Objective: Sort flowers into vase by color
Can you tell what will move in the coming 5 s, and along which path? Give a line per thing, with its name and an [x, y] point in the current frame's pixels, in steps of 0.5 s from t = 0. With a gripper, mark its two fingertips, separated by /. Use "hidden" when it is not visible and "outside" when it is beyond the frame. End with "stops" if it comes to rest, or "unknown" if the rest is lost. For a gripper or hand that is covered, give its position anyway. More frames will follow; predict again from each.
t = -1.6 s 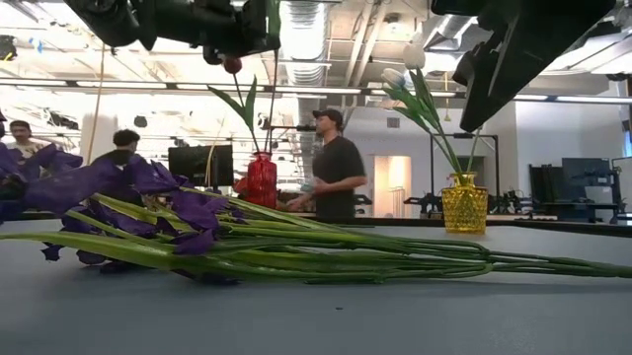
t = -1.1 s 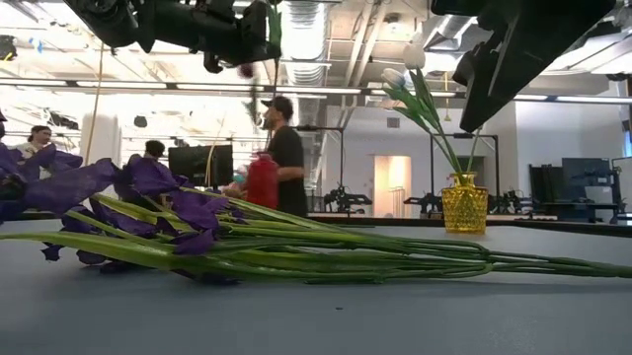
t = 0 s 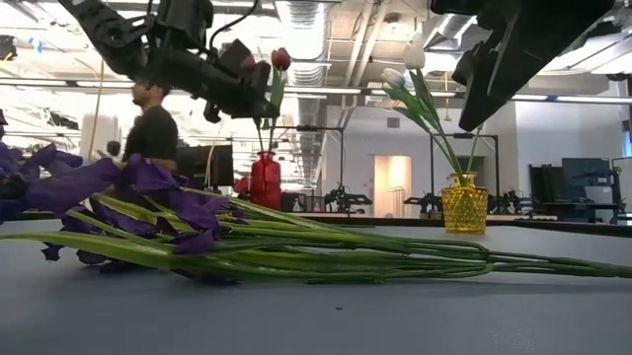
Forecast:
purple iris bunch: [237, 227] [237, 227] [237, 227] [237, 227] [237, 227] [258, 203] [307, 84] hidden [291, 0] stops
robot's left gripper: [278, 111]/[278, 111] [278, 119]/[281, 118] [260, 122]/[267, 119] [206, 134]/[207, 126] [173, 122]/[166, 105] [154, 111]/[137, 88] [183, 76]/[173, 54] [247, 17]/outside outside outside outside
robot's right gripper: [493, 105]/[468, 133] [494, 106]/[468, 134] [479, 91]/[456, 124] [484, 101]/[456, 143] [496, 250]/[463, 259] [494, 320]/[491, 314] [378, 79]/[379, 81] outside outside outside outside

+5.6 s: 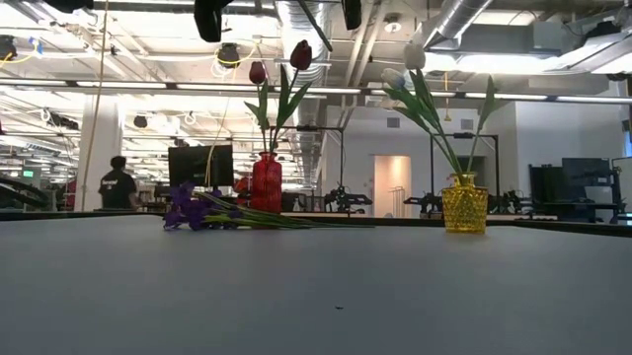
purple iris bunch: [291, 0] [291, 0] [291, 0] [270, 0] [250, 11] [241, 27] [249, 36] [256, 46] [263, 60] [269, 85] [271, 93]
robot's left gripper: outside outside outside outside [255, 32]/[255, 32] [255, 49]/[255, 49] [264, 47]/[264, 47] [266, 62]/[266, 62] [274, 86]/[274, 86] [278, 118]/[278, 118] [277, 121]/[278, 120]
robot's right gripper: outside outside outside outside outside outside/[311, 4] outside/[313, 10] outside/[313, 12] outside/[313, 12] outside/[314, 17] [308, 1]/[317, 24]

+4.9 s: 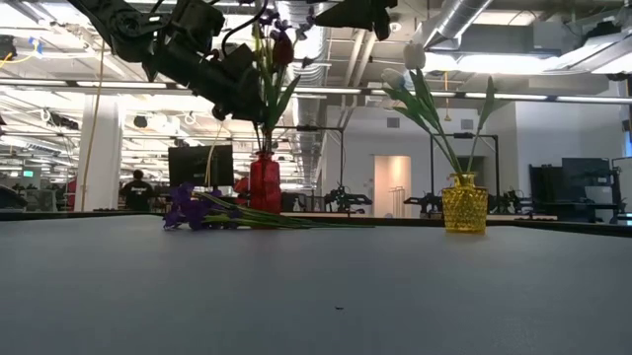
purple iris bunch: [271, 91] [274, 104] stops
robot's left gripper: [277, 121]/[277, 121] [270, 119]/[275, 116] [249, 112]/[253, 107] [223, 116]/[227, 108] [221, 115]/[226, 105] [220, 114]/[225, 103] [218, 115]/[223, 103] [214, 118]/[218, 106] [212, 109]/[214, 96] [196, 30]/[193, 13] [189, 46]/[186, 28]
robot's right gripper: [307, 1]/[317, 24] [314, 14]/[323, 35] [336, 59]/[343, 76] [328, 157]/[333, 160] [325, 213]/[327, 212] [326, 217]/[325, 215] [349, 221]/[347, 219] [362, 235]/[358, 232] [374, 228]/[373, 227] [381, 131]/[381, 131] [338, 79]/[341, 84]

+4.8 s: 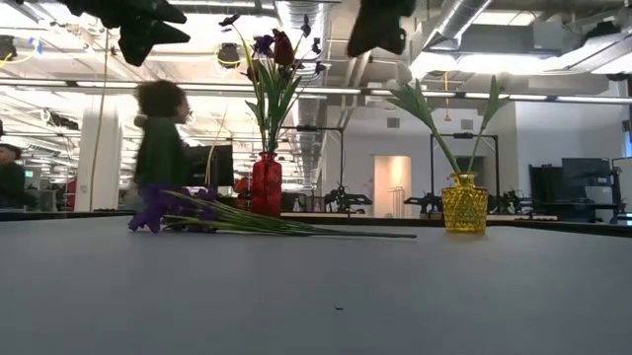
purple iris bunch: [242, 217] [242, 217] [242, 217] [242, 217] [242, 217] [242, 217] [243, 184] [246, 100] [240, 47] [232, 0] [231, 0]
robot's left gripper: [190, 37]/[189, 22] [189, 41]/[185, 21] [193, 53]/[189, 32] [199, 74]/[195, 57] [202, 72]/[198, 55] [207, 68]/[204, 52] [208, 68]/[205, 51] [191, 35]/[188, 15] [171, 11]/outside [236, 9]/outside outside
robot's right gripper: [359, 54]/[359, 56] [323, 153]/[333, 157] [327, 193]/[340, 197] [316, 196]/[333, 198] [312, 215]/[329, 216] [322, 239]/[338, 235] [336, 266]/[339, 265] [317, 151]/[318, 152] [285, 34]/[285, 37] outside outside

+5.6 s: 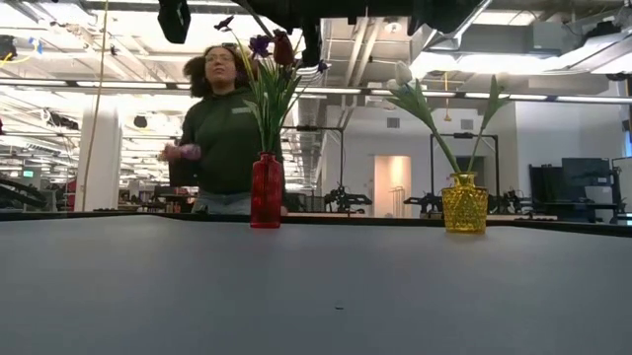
purple iris bunch: [229, 0] [216, 0] [216, 8] [223, 18] [231, 26] [237, 37] [238, 43] [240, 46] [246, 57] [253, 79] [261, 93]
robot's left gripper: outside outside [226, 46]/[226, 46] [235, 51]/[235, 51] [245, 68]/[245, 67] [248, 71]/[248, 71] [250, 77]/[250, 77] [249, 81]/[249, 81] [256, 97]/[256, 97] [255, 111]/[255, 111] [264, 130]/[264, 130]
robot's right gripper: outside outside/[244, 13] [285, 21]/[299, 53] [289, 39]/[304, 68] [291, 47]/[305, 73] [292, 51]/[307, 76] [292, 52]/[307, 77] [292, 52]/[307, 77] [293, 54]/[307, 78] [295, 60]/[310, 84] [295, 62]/[311, 85]

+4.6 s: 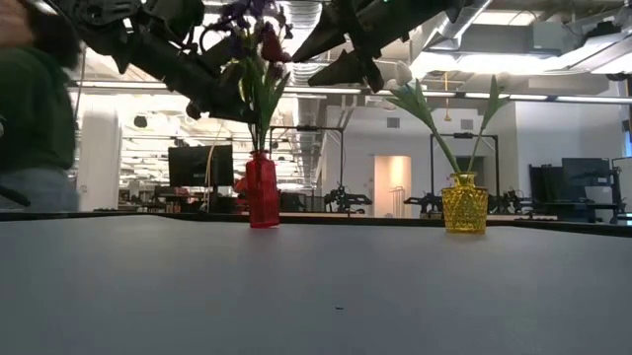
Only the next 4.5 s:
red tulip: [270, 111] [273, 111] [272, 111] [276, 114] [279, 116] stops
purple iris bunch: [254, 84] [263, 96] [262, 96] [266, 96] [269, 98] stops
robot's left gripper: [257, 117]/[257, 117] [266, 134]/[266, 134] [265, 136]/[266, 136] [265, 137]/[271, 133] [255, 129]/[261, 126] [233, 114]/[237, 106] [223, 68]/[220, 52] [218, 47]/[218, 46] [191, 74]/[191, 74] [173, 81]/[173, 81]
robot's right gripper: [295, 61]/[310, 85] [295, 61]/[311, 84] [297, 60]/[313, 84] [297, 60]/[313, 84] [297, 60]/[313, 84] [327, 45]/[340, 70] [390, 23]/[397, 52] [431, 73]/[431, 73] [458, 97]/[458, 97] [473, 130]/[473, 131]

